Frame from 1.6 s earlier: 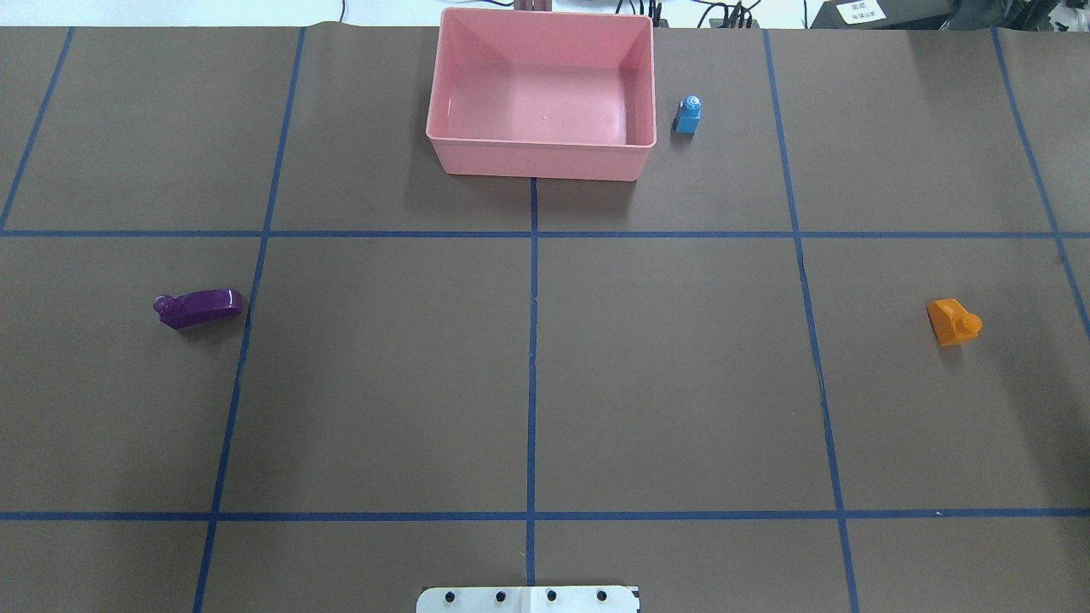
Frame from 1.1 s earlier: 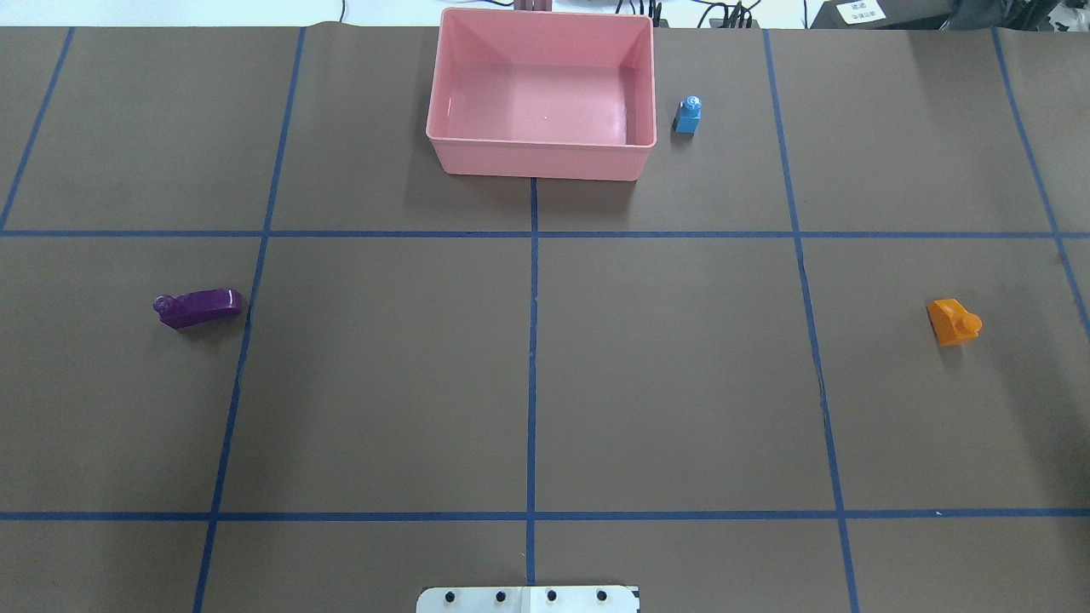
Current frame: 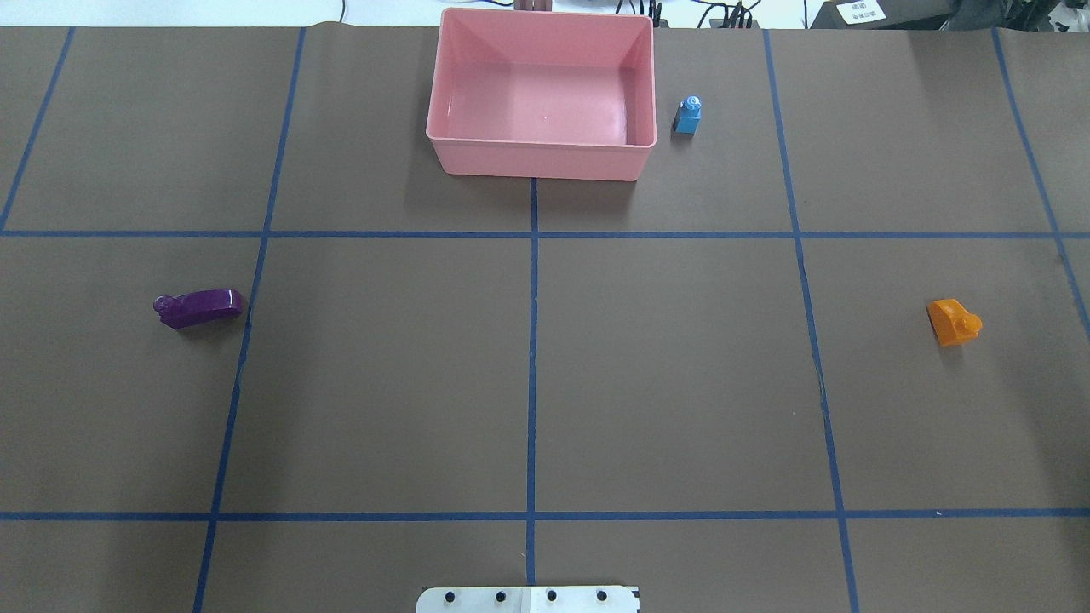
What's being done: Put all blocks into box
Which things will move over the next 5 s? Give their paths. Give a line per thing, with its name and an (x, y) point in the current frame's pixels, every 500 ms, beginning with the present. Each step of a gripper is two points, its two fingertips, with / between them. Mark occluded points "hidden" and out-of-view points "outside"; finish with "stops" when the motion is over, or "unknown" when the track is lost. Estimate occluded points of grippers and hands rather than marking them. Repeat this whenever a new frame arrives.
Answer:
purple block: (199, 308) (199, 308) (199, 308) (199, 308) (202, 311) (205, 314) (228, 300) (305, 235) (384, 177) (462, 136) (498, 119)
orange block: (954, 322) (954, 322) (954, 322) (954, 322) (954, 322) (954, 322) (954, 322) (954, 322) (954, 322) (951, 322) (902, 281)
robot's left gripper: outside outside (31, 297)/(88, 329) (125, 261)/(167, 306) (163, 284)/(197, 327) (190, 303)/(218, 340) (213, 297)/(226, 312) (282, 229)/(300, 239) (378, 168)/(400, 171) (462, 124)/(485, 126) (488, 87)/(510, 88)
robot's right gripper: outside outside outside outside (1080, 344)/outside (1055, 338)/outside (1041, 329)/(1084, 308) (981, 315)/(1030, 302) (937, 322)/(991, 317) (928, 326)/(975, 322) (916, 309)/(936, 307)

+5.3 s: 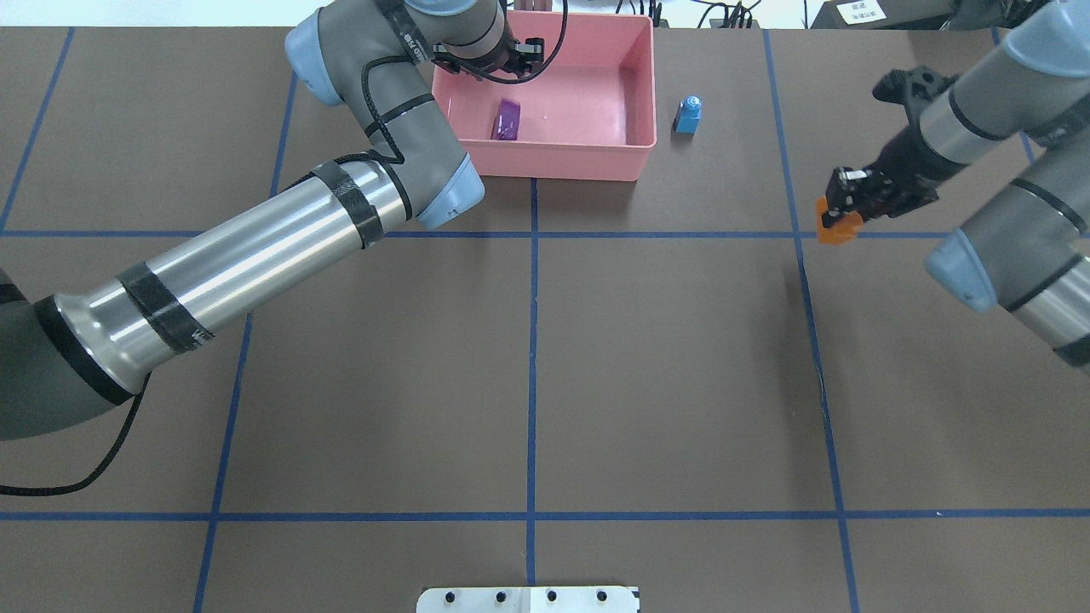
orange block: (836, 220) (752, 185) (668, 149) (584, 114) (584, 114) (584, 114) (584, 114) (584, 114) (584, 114) (564, 114) (561, 114)
small blue block: (688, 116) hidden hidden hidden (688, 116) (688, 116) (674, 118) (666, 120) stops
pink box: (542, 94) (542, 94) (542, 94) (542, 94) (542, 94) (542, 94) (542, 94) (542, 94) (542, 94) (515, 94) (511, 92)
robot's left gripper: (485, 75)/(514, 76) (472, 63)/(535, 62) (406, 113)/(468, 112) (308, 168)/(369, 172) (217, 211)/(279, 214) (183, 231)/(247, 235) (181, 231)/(245, 235) (157, 247)/(222, 252) stops
robot's right gripper: (824, 224)/(846, 226) (684, 93)/(706, 100) (595, 56)/(615, 66) (572, 42)/(622, 72) (632, 21)/(686, 50) (717, 67)/(770, 87) (695, 100)/(747, 116) (681, 88)/(731, 102) (663, 81)/(714, 95) (636, 89)/(687, 105) (647, 98)/(697, 111)

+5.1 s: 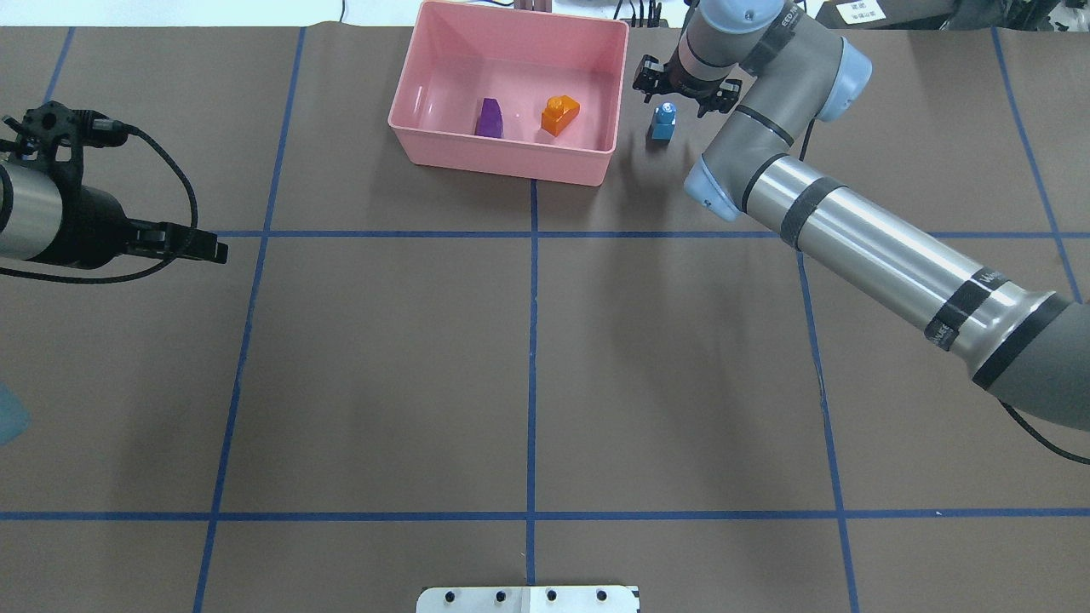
small blue block: (664, 121) (664, 121) (668, 119) (667, 96) (638, 29) (566, 73) (530, 134) stops
robot's left gripper: (158, 249)/(223, 255) (160, 247)/(225, 253) (159, 247)/(225, 253) (160, 247)/(225, 253) (147, 258)/(213, 264) (89, 344)/(151, 367) (36, 474)/(90, 515) (1, 581)/outside outside outside outside
robot's right gripper: (649, 99)/(698, 112) (652, 107)/(697, 119) (645, 118)/(686, 128) (670, 93)/(689, 98) (631, 20)/(653, 28) (554, 73)/(576, 82) (518, 74)/(575, 96) (554, 46)/(615, 73) (603, 46)/(662, 75) (796, 89)/(855, 114) (1003, 223)/(1066, 237)

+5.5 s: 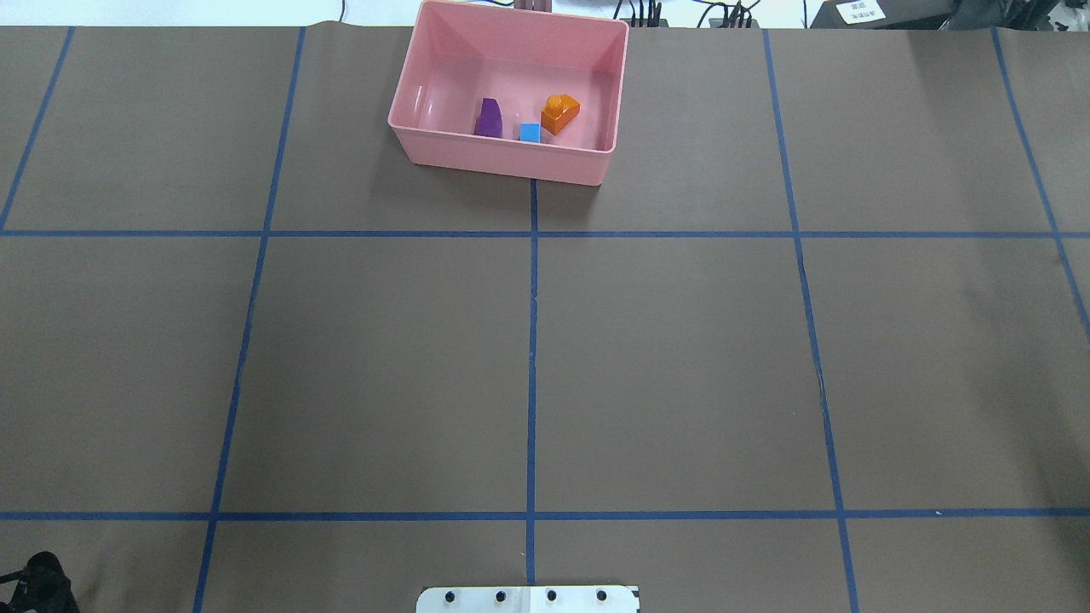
long blue block: hidden (126, 552) (242, 381) (355, 207) (409, 116) (463, 24) (477, 71) (477, 98) stops
robot's left gripper: outside (95, 563)/(107, 581) (267, 340)/(285, 351) (377, 136)/(399, 141) (449, 8)/(471, 8) outside outside (461, 4)/(526, 0) (374, 32)/(445, 44) (193, 72)/(262, 101) (17, 92)/(84, 126)
robot's right gripper: outside outside outside outside outside outside outside outside outside (826, 129)/(849, 135) (643, 58)/(667, 65)

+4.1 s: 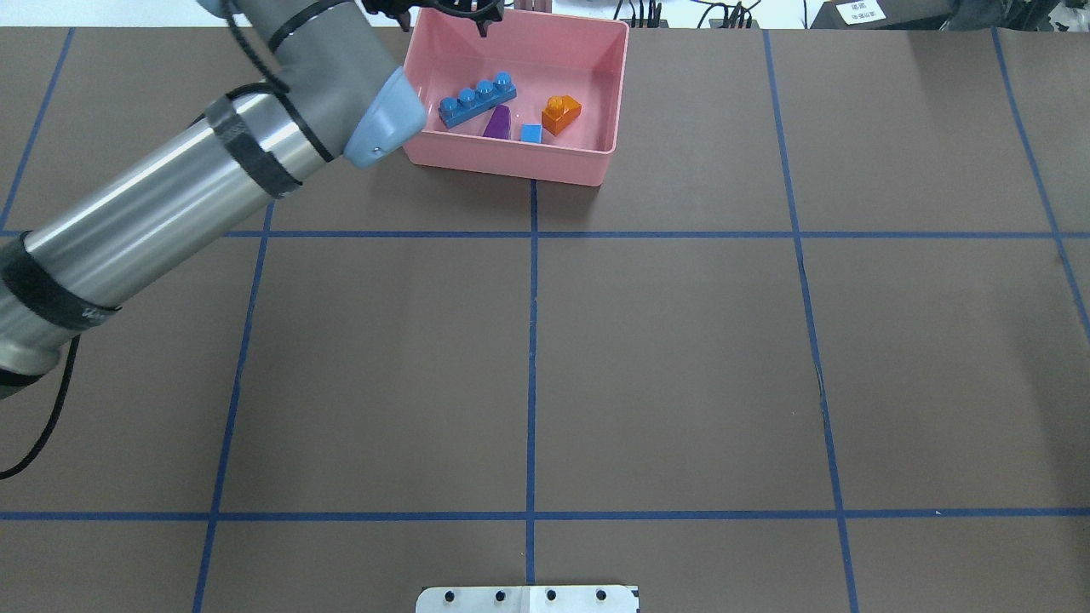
green block: hidden hidden hidden (585, 51) (586, 71) (588, 83) stops
robot's left gripper: (343, 38)/(414, 54) (158, 77)/(227, 107) outside/(56, 131) outside outside outside outside outside outside outside outside
robot's right gripper: (1077, 233)/outside (775, 108)/(799, 114) (622, 58)/(645, 65) (560, 56)/(590, 70) (624, 24)/(684, 58) (872, 89)/(931, 116) outside outside outside outside outside

